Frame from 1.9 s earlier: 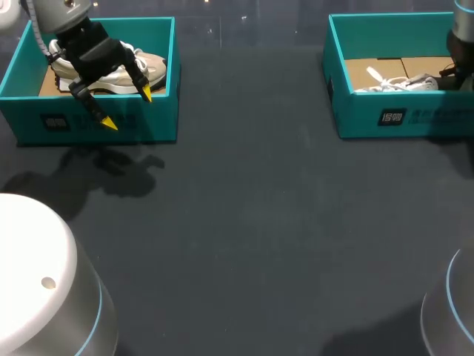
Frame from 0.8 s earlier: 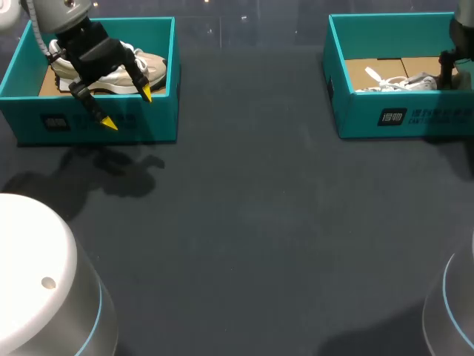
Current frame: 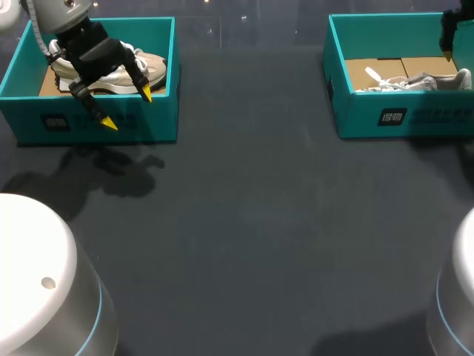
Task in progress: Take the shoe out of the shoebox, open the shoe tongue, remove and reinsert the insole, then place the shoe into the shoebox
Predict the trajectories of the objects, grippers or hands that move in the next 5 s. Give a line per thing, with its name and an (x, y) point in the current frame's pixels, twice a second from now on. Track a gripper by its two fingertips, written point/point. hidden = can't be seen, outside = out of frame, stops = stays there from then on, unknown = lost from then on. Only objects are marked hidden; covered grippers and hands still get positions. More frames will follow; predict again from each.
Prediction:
robot's left gripper: (146, 103)/(116, 129) (146, 103)/(116, 129) (145, 102)/(115, 127) (100, 66)/(64, 87) (81, 49)/(41, 61) (76, 45)/(36, 55) (59, 35)/(21, 38) (61, 26)/(25, 29) (68, 38)/(35, 38) (65, 50)/(39, 49) (68, 59)/(40, 59)
robot's right gripper: (448, 60)/outside (435, 67)/outside (433, 72)/outside stops

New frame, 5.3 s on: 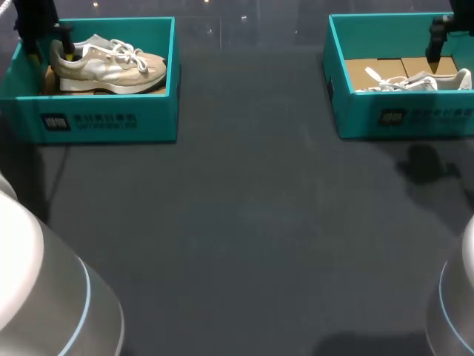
beige and white sneaker: (107, 68) (106, 68) (103, 67) (98, 52) (93, 27) (92, 9) (111, 31) (135, 61) (170, 116) (209, 164) (239, 195)
robot's left gripper: (68, 63)/(42, 63) (66, 70)/(45, 70) (57, 71)/(51, 71) (52, 61)/(45, 61) (44, 35)/(37, 35) (34, 12)/(26, 12) (39, 25)/(30, 25) (66, 69)/(58, 69) (92, 119)/(83, 119) (134, 153)/(125, 152) (162, 180)/(154, 180)

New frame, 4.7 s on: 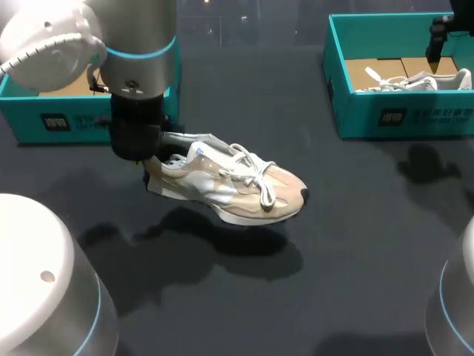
beige and white sneaker: (224, 180) (248, 205) (272, 230) (286, 244) (287, 253) (287, 252) (284, 249) stops
robot's left gripper: (147, 163)/(138, 162) (172, 190)/(164, 189) (198, 209)/(190, 208) (213, 221)/(205, 220) (215, 229)/(208, 228) (226, 229)/(205, 227) (226, 194)/(183, 200) (204, 176)/(161, 189) (187, 163)/(146, 181) (159, 166)/(129, 194) (158, 176)/(137, 206)

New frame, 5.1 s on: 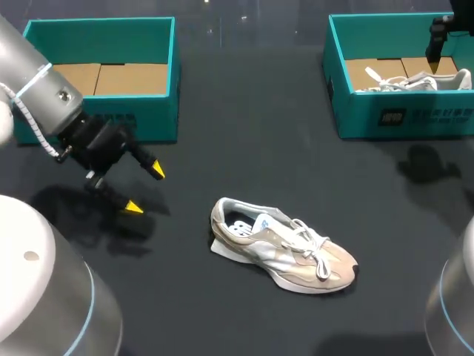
robot's left gripper: (159, 180)/(140, 211) (156, 189)/(140, 220) (140, 204)/(129, 237) (139, 210)/(132, 244) (165, 208)/(156, 242) (187, 208)/(173, 241) (205, 205)/(189, 236) (223, 206)/(205, 236) (233, 210)/(214, 239) (241, 215)/(222, 243) (247, 221)/(229, 250)

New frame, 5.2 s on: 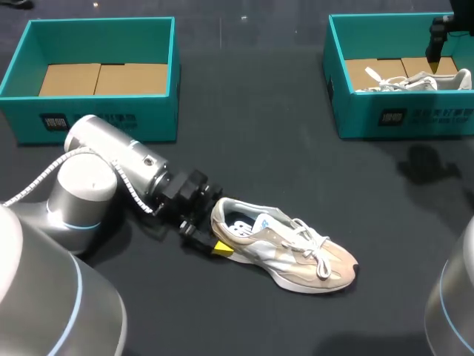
beige and white sneaker: (282, 247) (281, 242) (275, 239) (269, 236) stops
robot's left gripper: (250, 222)/(232, 252) (247, 220)/(233, 249) (234, 221)/(227, 251) (224, 224)/(223, 255) stops
robot's right gripper: (433, 73)/outside (433, 73)/outside (433, 73)/outside (433, 73)/outside (433, 73)/outside (433, 73)/outside (432, 77)/outside (380, 89)/(429, 90) (314, 119)/(363, 121) (306, 121)/(355, 122) (266, 148)/(314, 149)

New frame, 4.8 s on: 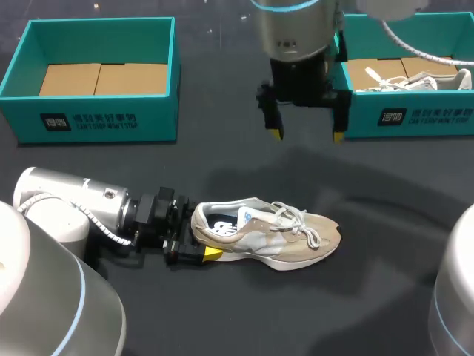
robot's right gripper: (283, 139)/(332, 141) (250, 160)/(297, 160) (231, 188)/(278, 183) (217, 214)/(261, 203) (228, 218)/(268, 205) (234, 222)/(271, 207) (241, 226)/(277, 210) (256, 224)/(288, 211) (260, 218)/(285, 211) (258, 223)/(285, 217) (280, 216)/(291, 215)

